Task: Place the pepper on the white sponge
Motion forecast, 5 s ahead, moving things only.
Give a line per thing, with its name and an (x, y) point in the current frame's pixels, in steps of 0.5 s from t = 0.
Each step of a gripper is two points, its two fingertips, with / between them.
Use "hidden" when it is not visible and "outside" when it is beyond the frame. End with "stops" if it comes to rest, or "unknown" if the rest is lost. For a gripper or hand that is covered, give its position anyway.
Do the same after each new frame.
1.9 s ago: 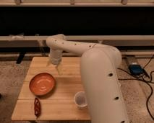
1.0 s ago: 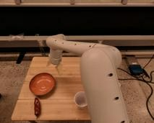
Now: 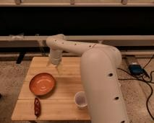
dark red chili pepper: (37, 107) (37, 107) (37, 107) (37, 107) (37, 107) (37, 107) (37, 107) (37, 107) (37, 106) (37, 103) (45, 89)
robot's right gripper: (59, 76)/(47, 68) (59, 76)/(47, 68) (56, 78)/(40, 73) (46, 89)/(27, 90) (39, 104)/(19, 111) (41, 108)/(21, 116) (44, 105)/(26, 111) (40, 107)/(32, 109) (37, 108)/(36, 108) (37, 104)/(36, 104) (45, 89)/(44, 89)

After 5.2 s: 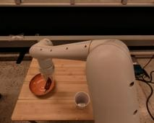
dark red chili pepper: (49, 83) (61, 70) (70, 67) (79, 65) (86, 64) (89, 66) (93, 68) (97, 69) (100, 71) (102, 72) (102, 74)
robot's right gripper: (49, 82)/(48, 82) (62, 70)/(61, 69) (76, 64)/(75, 64) (85, 63)/(84, 62) (86, 63)/(85, 62) (86, 64)/(85, 63) (94, 67)/(93, 67) (98, 69)/(97, 68) (101, 70)/(101, 70) (103, 72)/(102, 71) (104, 74)/(102, 72)

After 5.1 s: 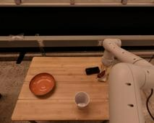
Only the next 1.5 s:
dark red chili pepper: (102, 74) (101, 74) (100, 75) (97, 75)
robot's right gripper: (104, 74)/(101, 72) (108, 77)/(97, 70) (109, 77)/(96, 70) (109, 77)/(96, 69)

